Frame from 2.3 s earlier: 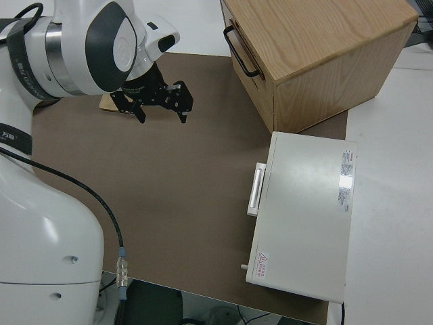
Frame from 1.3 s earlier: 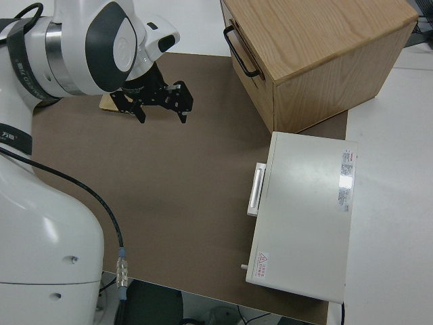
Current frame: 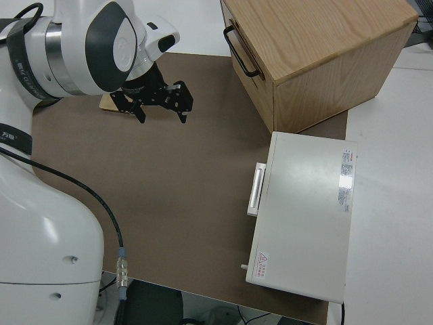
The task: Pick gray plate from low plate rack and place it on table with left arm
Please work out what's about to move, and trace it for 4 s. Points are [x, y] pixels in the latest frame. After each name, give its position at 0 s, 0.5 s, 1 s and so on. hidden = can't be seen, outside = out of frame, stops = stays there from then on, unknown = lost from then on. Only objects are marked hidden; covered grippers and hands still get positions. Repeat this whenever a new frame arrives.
gray plate: hidden hidden [25, 157] [28, 162] [31, 167] [33, 168] [36, 169] stops

